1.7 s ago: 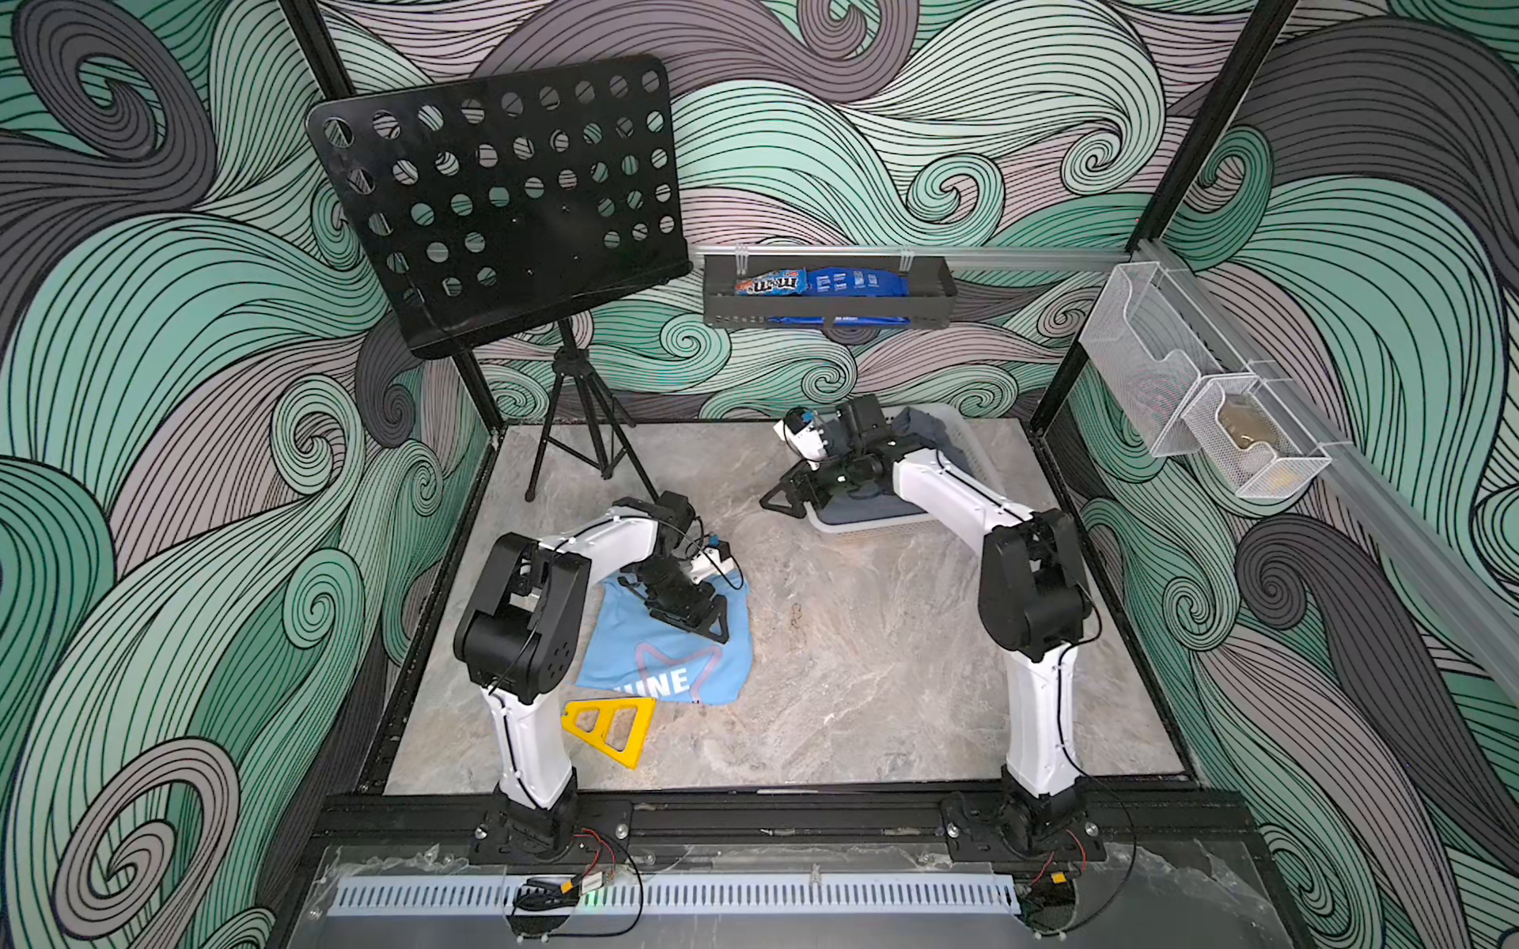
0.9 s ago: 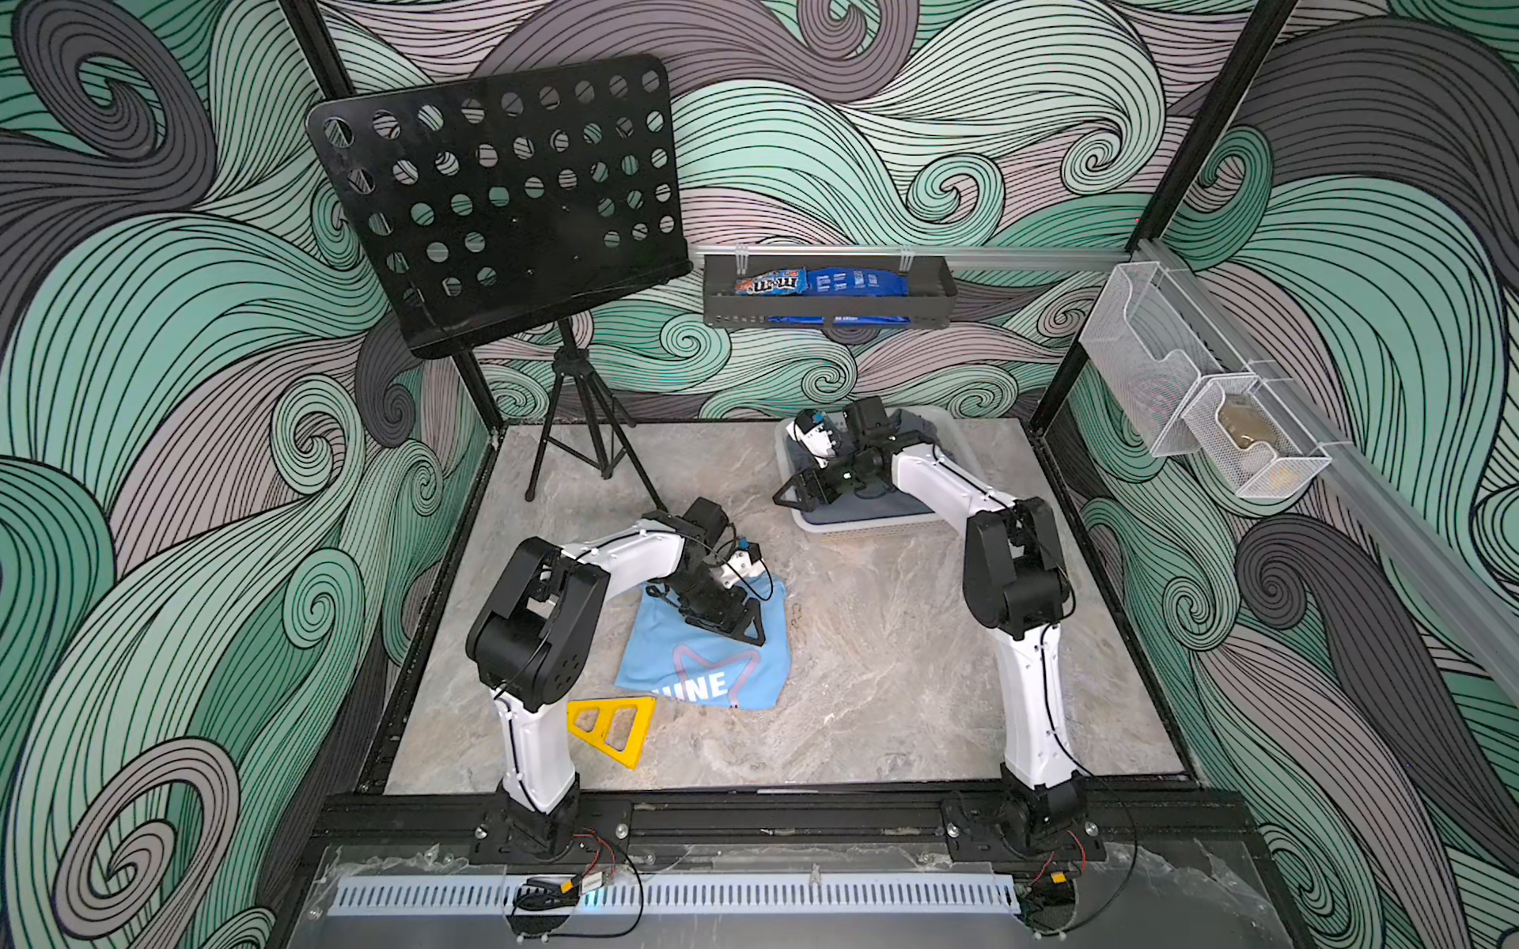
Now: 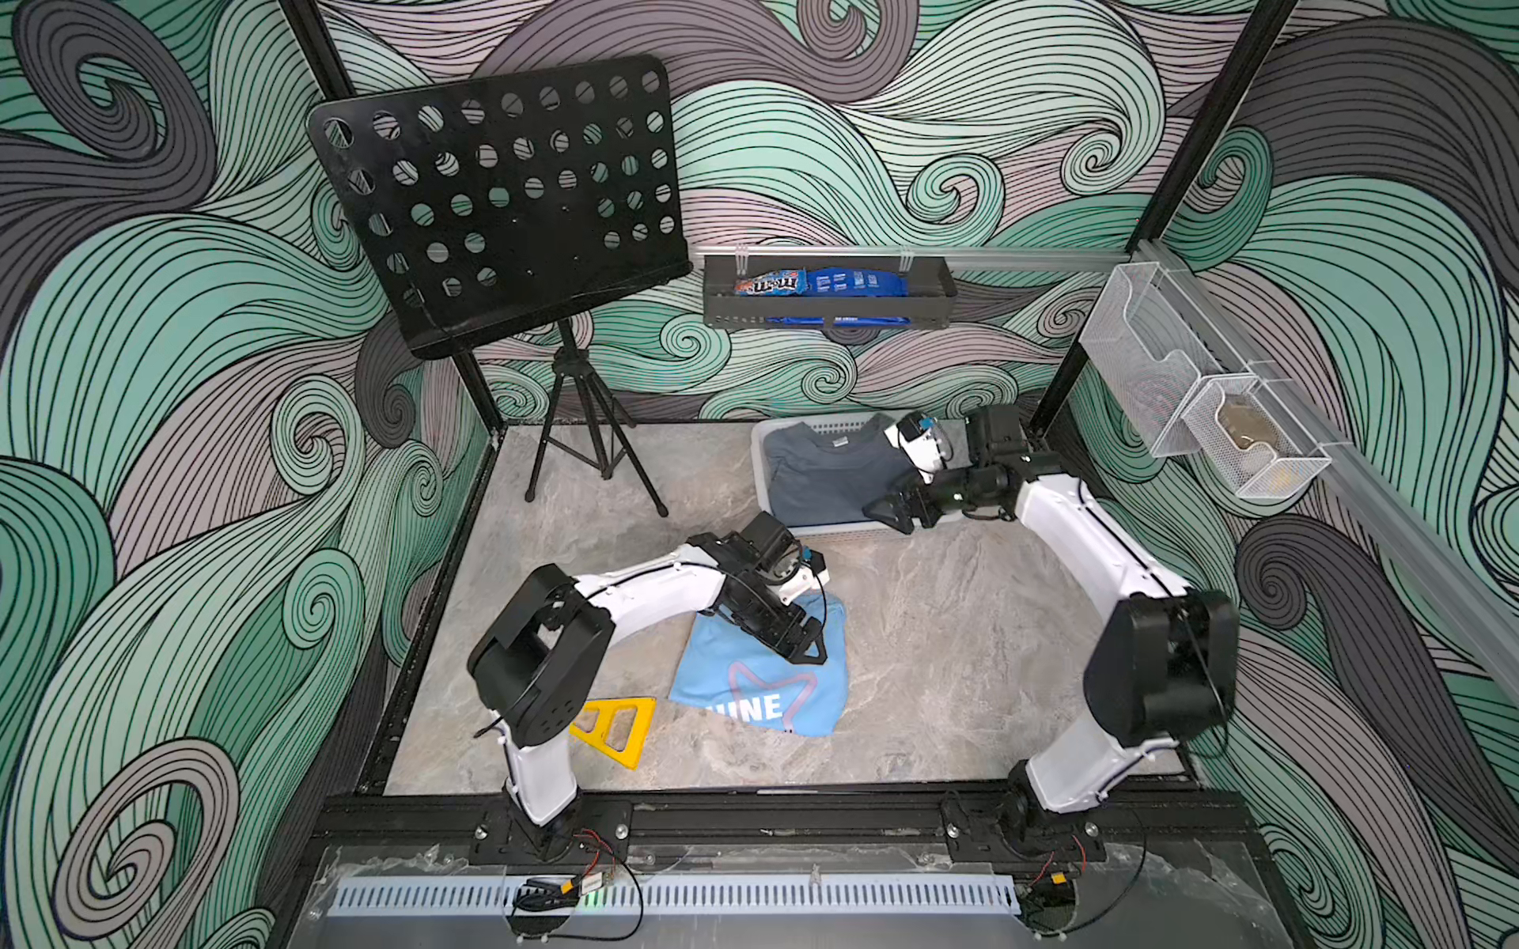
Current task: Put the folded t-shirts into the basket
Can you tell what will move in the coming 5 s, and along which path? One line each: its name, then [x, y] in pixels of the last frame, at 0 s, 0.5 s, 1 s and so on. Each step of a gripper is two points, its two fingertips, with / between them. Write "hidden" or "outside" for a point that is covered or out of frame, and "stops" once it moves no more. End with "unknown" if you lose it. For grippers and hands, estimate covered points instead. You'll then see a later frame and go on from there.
light blue folded t-shirt: [762, 662] [762, 662] [762, 662] [763, 661] [770, 655] [777, 647] [801, 578] [827, 505] [842, 493] [857, 480] [867, 471]
robot's left gripper: [786, 636]/[821, 658] [679, 592]/[714, 600] [689, 604]/[721, 609] [703, 614]/[729, 619] [719, 627]/[723, 627] [722, 620]/[724, 620] [735, 576]/[737, 576] [772, 478]/[775, 479] [817, 432]/[820, 432] [817, 461]/[820, 461] [815, 459]/[818, 459]
robot's right gripper: [863, 512]/[885, 488] [824, 634]/[835, 599] [824, 640]/[840, 604] [827, 639]/[843, 607] [823, 625]/[828, 615] [830, 609]/[832, 606] [854, 549]/[856, 544] [898, 438]/[901, 434] [923, 400]/[927, 398] [923, 431]/[927, 428] [921, 437]/[925, 435]

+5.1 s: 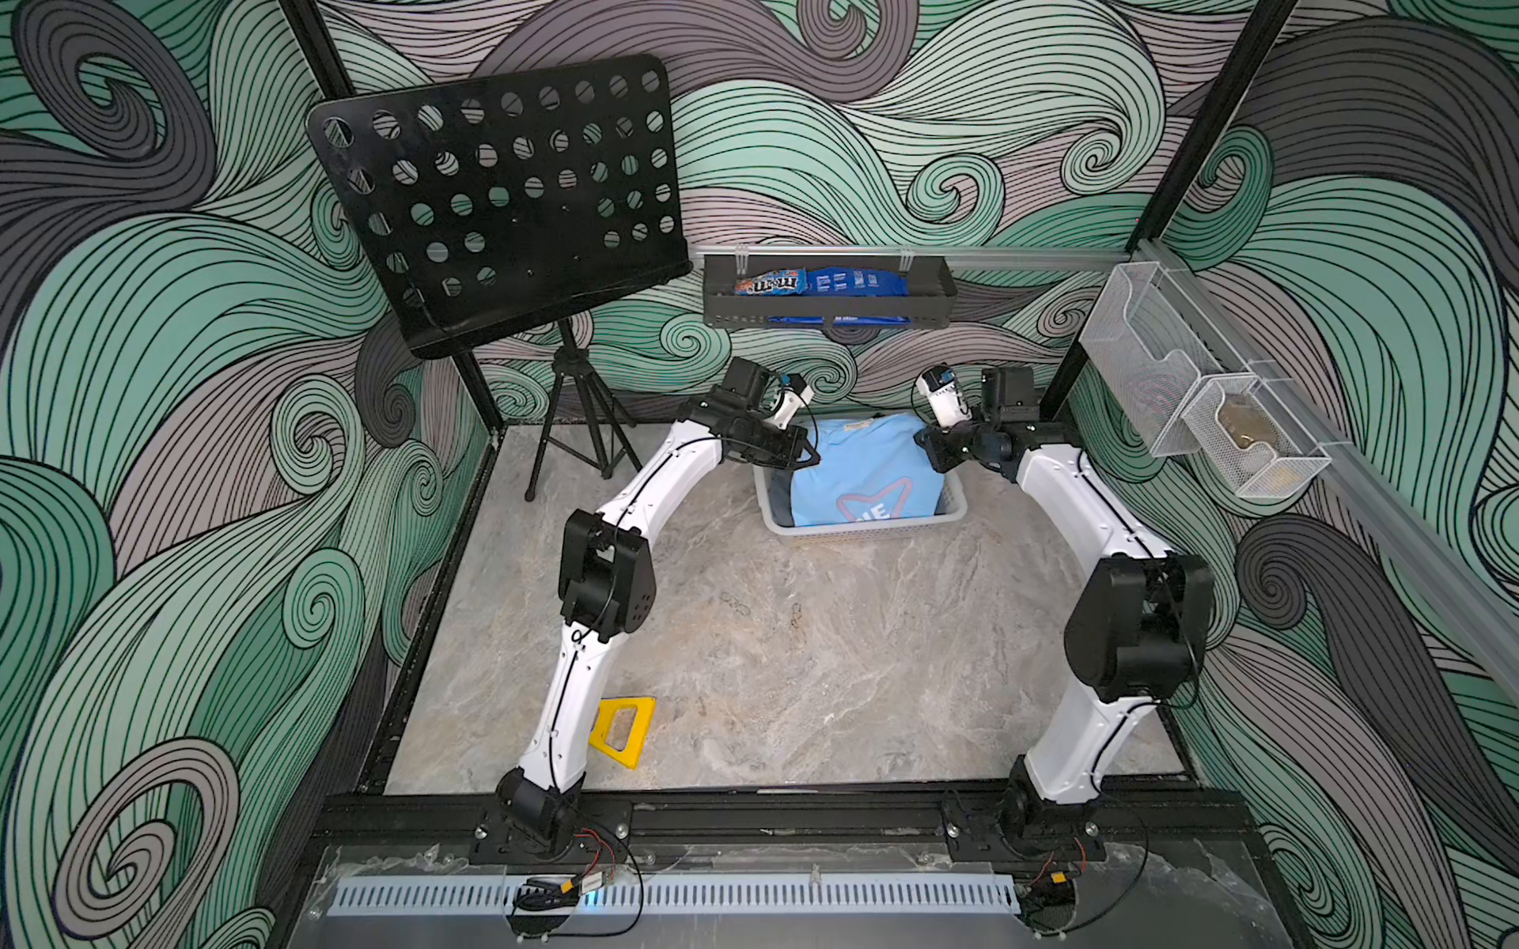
robot's left gripper: [813, 459]/[816, 459] [790, 451]/[805, 454] [775, 442]/[802, 452] [797, 447]/[819, 465] [784, 458]/[810, 483] [754, 444]/[788, 477] [624, 502]/[674, 541] [558, 571]/[619, 584] [567, 550]/[624, 554] stops
robot's right gripper: [918, 438]/[922, 436] [905, 434]/[918, 427] [903, 421]/[926, 409] [884, 448]/[901, 436] [884, 465]/[903, 453] [918, 439]/[962, 409] [981, 493]/[1044, 465] [968, 533]/[1030, 521] [912, 557]/[965, 540] [906, 557]/[961, 545] [925, 537]/[982, 530]

